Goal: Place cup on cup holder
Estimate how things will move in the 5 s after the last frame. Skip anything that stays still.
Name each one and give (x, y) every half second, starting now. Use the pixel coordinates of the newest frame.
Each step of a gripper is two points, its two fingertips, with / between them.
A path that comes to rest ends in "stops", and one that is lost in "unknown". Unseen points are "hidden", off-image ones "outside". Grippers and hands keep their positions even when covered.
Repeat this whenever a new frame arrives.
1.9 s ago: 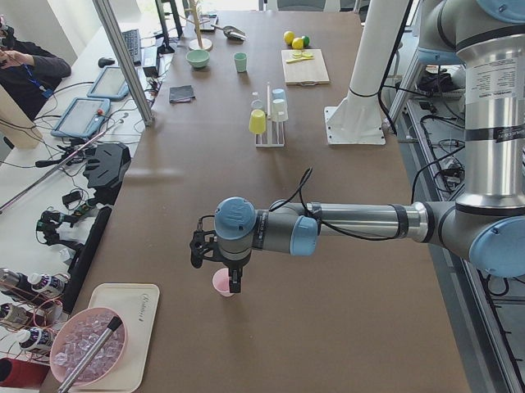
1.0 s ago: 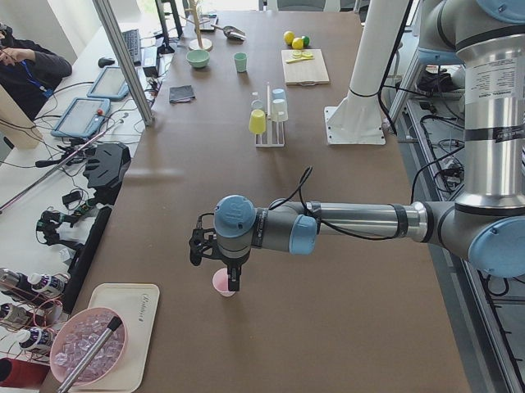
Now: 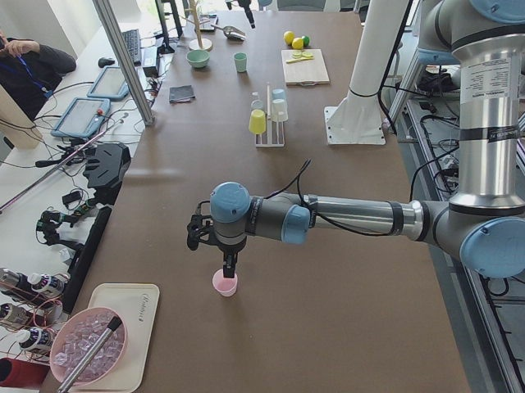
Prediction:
robot's left gripper: (230, 270)/(234, 241) (228, 248)/(236, 222) (225, 247)/(237, 226) (215, 252)/(232, 238) (201, 247)/(225, 241) (195, 235)/(221, 239) (202, 241)/(227, 249) (205, 256)/(227, 265) (206, 260)/(229, 269) (210, 259)/(235, 266) (215, 266)/(240, 271)
robot's right gripper: (255, 30)/(252, 23) (250, 43)/(246, 34) (240, 55)/(235, 46) (242, 60)/(236, 52) (238, 61)/(231, 52) (236, 62)/(228, 54) (238, 66)/(231, 58) (241, 66)/(232, 59) (243, 66)/(234, 60) stops

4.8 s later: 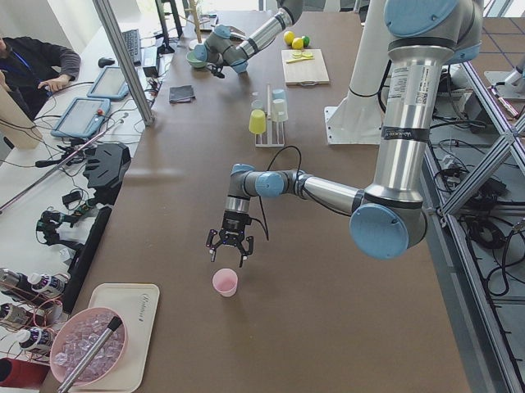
pink cup: (225, 282) (226, 283) (227, 283) (228, 285) (230, 286) (231, 289) (232, 294) (229, 293) (222, 286) (214, 279) (194, 238)
green cup: hidden hidden hidden hidden hidden (235, 58) (230, 57) (225, 57) (220, 58) (215, 60) (221, 72)
robot's left gripper: (214, 263)/(239, 268) (216, 273)/(242, 277) (218, 281)/(244, 285) (219, 285)/(244, 289) (218, 287)/(244, 292) (221, 294)/(246, 299) (220, 298)/(246, 304) (221, 302)/(244, 307) (217, 301)/(238, 306) (203, 284)/(223, 289) (182, 241)/(202, 248)
robot's right gripper: (247, 66)/(237, 60) (247, 64)/(237, 59) (247, 64)/(237, 59) (248, 63)/(237, 59) (246, 62)/(238, 58) (240, 56)/(232, 52) (235, 55)/(227, 52) (232, 60)/(224, 57) (225, 60)/(216, 57) (223, 63)/(213, 60) (228, 76)/(217, 74)

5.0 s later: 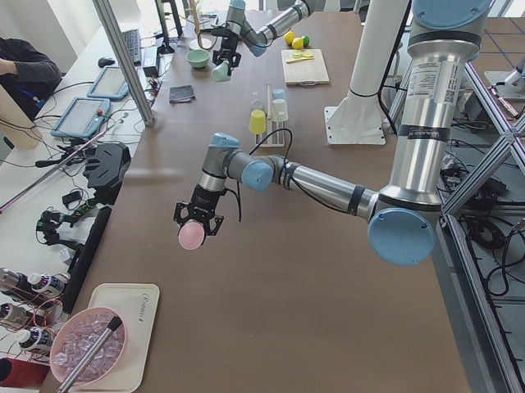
pink cup: (192, 234) (183, 206) (187, 193) (192, 183) (201, 171) (211, 159) (221, 145) (235, 130) (249, 114) (262, 102) (275, 93)
green cup: (221, 73) (227, 68) (233, 72) (240, 77) (244, 80) (248, 84) (251, 87) (253, 90) (254, 93) stops
robot's left gripper: (181, 236)/(201, 244) (172, 205)/(191, 215) (180, 191)/(198, 200) (182, 180)/(200, 188) (191, 168)/(209, 174) (199, 157)/(218, 162) (209, 143)/(227, 146) (227, 124)/(245, 124) (243, 110)/(261, 109) (261, 98)/(279, 96) (272, 85)/(289, 84)
robot's right gripper: (228, 76)/(218, 74) (234, 73)/(222, 72) (239, 74)/(226, 72) (247, 80)/(234, 78) (250, 85)/(238, 83) (256, 90)/(244, 87) (257, 90)/(244, 87) (258, 88)/(245, 86) (259, 85)/(242, 82) (252, 80)/(235, 77) (240, 71)/(224, 68)

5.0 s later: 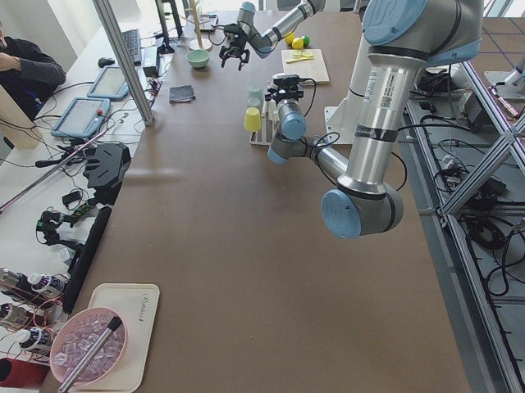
pink cup: (276, 92) (270, 92) (271, 93) (273, 95) (274, 97) (276, 99) (277, 104) (276, 118) hidden hidden hidden
robot's left gripper: (272, 85)/(289, 84) (264, 88)/(279, 89) (266, 90)/(281, 92) (266, 96)/(281, 98) (268, 94)/(283, 97) (269, 97)/(283, 100) (271, 99)/(285, 103) (269, 100)/(287, 105) (267, 100)/(286, 104) (258, 96)/(277, 99) (238, 100)/(258, 103)
robot's right gripper: (238, 71)/(223, 68) (225, 63)/(214, 59) (224, 55)/(217, 50) (242, 42)/(239, 35) (255, 27)/(255, 21) (264, 16)/(263, 9) (269, 11)/(268, 3) (271, 8)/(270, 1) stops

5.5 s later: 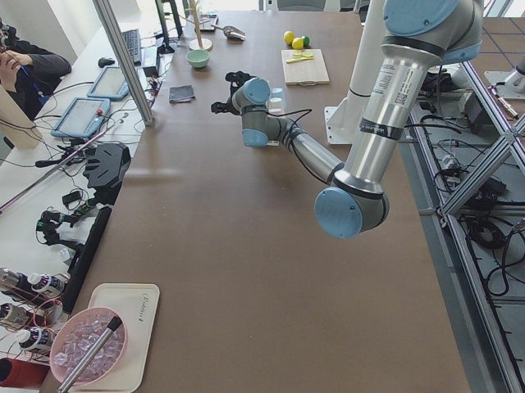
robot's left gripper: (217, 113)/(238, 113) (206, 148)/(226, 144) (197, 173)/(216, 165) (196, 198)/(210, 183) (211, 247)/(218, 222) (230, 284)/(234, 256) (237, 299)/(246, 269) stops

